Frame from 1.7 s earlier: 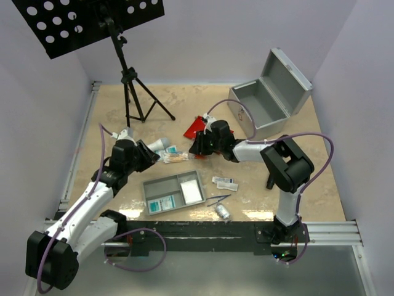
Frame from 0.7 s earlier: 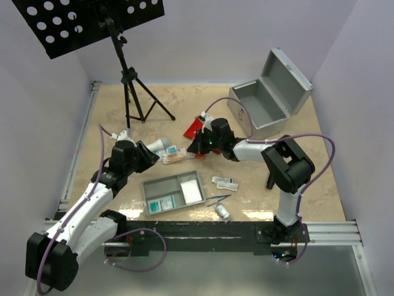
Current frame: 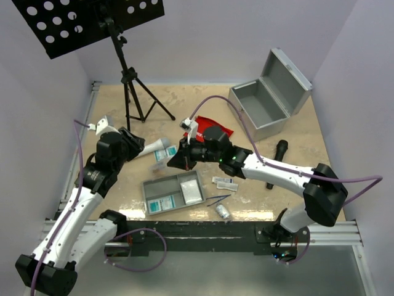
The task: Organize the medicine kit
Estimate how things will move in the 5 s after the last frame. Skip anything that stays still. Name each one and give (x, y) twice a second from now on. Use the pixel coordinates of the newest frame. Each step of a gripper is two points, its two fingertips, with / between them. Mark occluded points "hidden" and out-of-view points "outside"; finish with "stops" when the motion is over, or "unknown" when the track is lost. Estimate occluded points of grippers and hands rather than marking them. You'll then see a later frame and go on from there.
clear bag of cotton swabs: (161, 164) (162, 170) (164, 176) (166, 182) (156, 187) (156, 188) (160, 187) stops
robot's left gripper: (136, 144)/(143, 139) (133, 145)/(140, 140) (133, 147)/(140, 142) (135, 149)/(142, 144) (135, 149)/(142, 144) (136, 150)/(142, 145) (137, 151)/(144, 146) (139, 153)/(145, 148) (141, 158)/(147, 153) (142, 158)/(148, 154) (146, 162)/(152, 158)
robot's right gripper: (168, 163)/(168, 163) (153, 178)/(153, 178) (157, 182)/(157, 182) (162, 183)/(162, 183) (149, 184)/(149, 184) (161, 184)/(161, 184) (170, 182)/(174, 180) (166, 164)/(167, 163) (168, 176)/(168, 176) (173, 143)/(180, 141) (172, 147)/(179, 146)

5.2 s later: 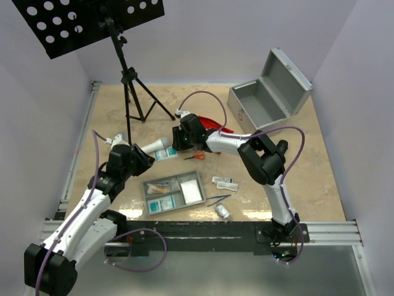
teal and white packet: (166, 153) (163, 155) (167, 155) (168, 156) (169, 156) (169, 156) (168, 156) (164, 148) (162, 159) (161, 173) (161, 175)
robot's left gripper: (148, 163)/(153, 159) (149, 164)/(154, 160) (149, 168)/(154, 165) (152, 164)/(157, 161) (154, 161)/(159, 159) (158, 158)/(158, 158) (157, 158)/(157, 158) (154, 149)/(154, 149) (151, 160)/(151, 160) (149, 176)/(149, 176) (150, 176)/(150, 176)
robot's right gripper: (173, 147)/(178, 146) (173, 151)/(174, 150) (178, 151)/(178, 151) (178, 152)/(179, 152) (178, 152)/(179, 152) (178, 152)/(178, 152) (180, 156)/(184, 154) (182, 147)/(188, 145) (189, 157)/(195, 155) (189, 169)/(195, 165) (190, 171)/(196, 167)

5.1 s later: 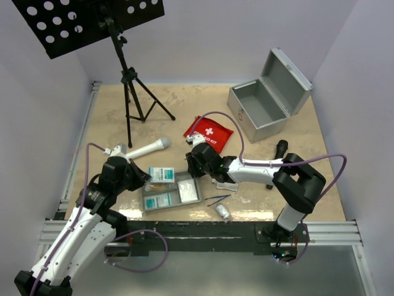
clear bag of cotton swabs: (159, 185) (160, 165) (164, 159) (168, 156) (170, 154) (171, 153) (171, 153) (171, 153) hidden hidden hidden
teal and white packet: (161, 175) (161, 174) (161, 175) (161, 173) (161, 168) (162, 166) (164, 167) stops
grey divided tray: (172, 191) (165, 177) (168, 172) (171, 168) (173, 166) stops
white microphone: (148, 149) (147, 145) (147, 144) (147, 143) (147, 142) (147, 142) (147, 142) hidden hidden (142, 144) (142, 144)
white gauze pad: (188, 191) (178, 186) (179, 182) (182, 179) (183, 177) stops
teal and white packet: (158, 201) (151, 178) (154, 171) (156, 168) (158, 166) (159, 165) (159, 165) (159, 165) (159, 165) hidden hidden
robot's left gripper: (150, 176)/(150, 176) (150, 176)/(150, 176) (150, 176)/(150, 176) (150, 171)/(150, 171) (149, 163)/(149, 163) (152, 164)/(152, 164) (149, 161)/(157, 160) (158, 151)/(168, 152) (172, 168)/(181, 170) (170, 167)/(177, 169) (173, 171)/(177, 171)
robot's right gripper: (190, 170)/(194, 168) (189, 173)/(195, 170) (193, 171)/(196, 169) (200, 163)/(202, 161) (200, 165)/(205, 162) (197, 161)/(203, 158) (195, 157)/(202, 153) (196, 157)/(202, 153) (201, 156)/(207, 153) (202, 159)/(209, 156) (202, 159)/(209, 156)

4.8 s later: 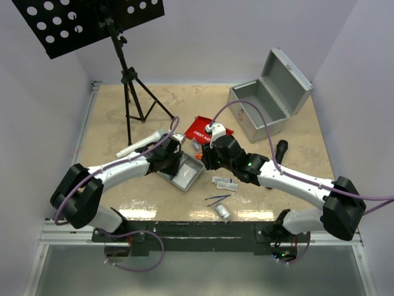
teal and white packet: (164, 168) (163, 172) (150, 175) (132, 175) (125, 178) stops
grey divided tray: (175, 165) (172, 166) (157, 166) (136, 166) (128, 169) stops
white gauze pad: (184, 176) (184, 173) (172, 171) (152, 165) (145, 166) stops
teal and white packet: hidden (158, 171) (146, 175) (125, 177) (116, 179) stops
robot's left gripper: (172, 170)/(178, 171) (174, 171)/(174, 171) (164, 168)/(164, 168) (139, 166)/(139, 166) (135, 171)/(135, 171) (133, 170)/(134, 170) (128, 167)/(140, 163) (147, 147)/(161, 145) (150, 155)/(164, 153) (153, 156)/(166, 155) (153, 159)/(166, 158)
robot's right gripper: (202, 159)/(209, 156) (202, 159)/(209, 156) (201, 158)/(208, 155) (200, 159)/(206, 156) (199, 158)/(205, 155) (198, 158)/(204, 155) (198, 159)/(205, 155) (206, 133)/(218, 133) (207, 117)/(217, 116) (211, 121)/(220, 120) (216, 120)/(222, 119)

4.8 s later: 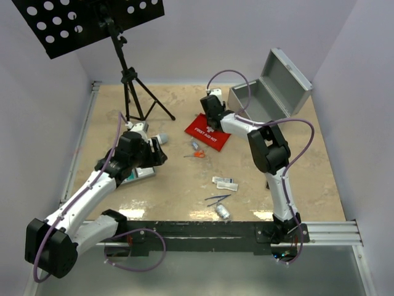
red first aid pouch: (209, 131) (208, 127) (207, 122) (193, 130) (192, 146) (189, 158) (187, 166) (188, 169) (188, 170) (185, 169) (174, 157)
robot's left gripper: (153, 159)/(166, 157) (153, 159)/(167, 158) (154, 159)/(167, 157) (147, 134)/(162, 133) (149, 122)/(164, 126) (171, 132)/(180, 143) (182, 142)/(185, 153) (184, 149)/(186, 160) (186, 158)/(186, 160) (186, 157)/(186, 157) (174, 141)/(174, 141)
robot's right gripper: (214, 119)/(222, 118) (219, 119)/(220, 119) (219, 108)/(219, 108) (205, 117)/(205, 117) (202, 136)/(202, 136) (195, 144)/(195, 144) (189, 154)/(189, 154) (190, 155)/(190, 155) (190, 154)/(190, 154) (187, 160)/(191, 148) (188, 151)/(204, 134)

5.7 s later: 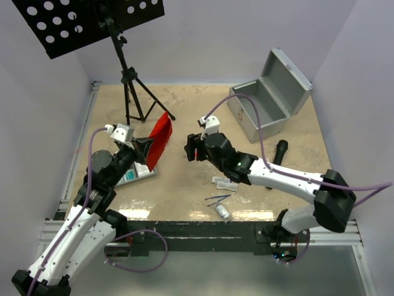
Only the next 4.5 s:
small clear sachet: hidden hidden hidden hidden hidden (180, 139) (165, 138) hidden hidden hidden
robot's right gripper: (186, 146)/(200, 141) (190, 145)/(203, 142) (187, 142)/(197, 139) (193, 144)/(196, 143) (196, 131)/(198, 131) (179, 137)/(181, 136) (165, 138)/(166, 139) (160, 134)/(162, 134) (157, 128)/(158, 128) (150, 128)/(160, 128)

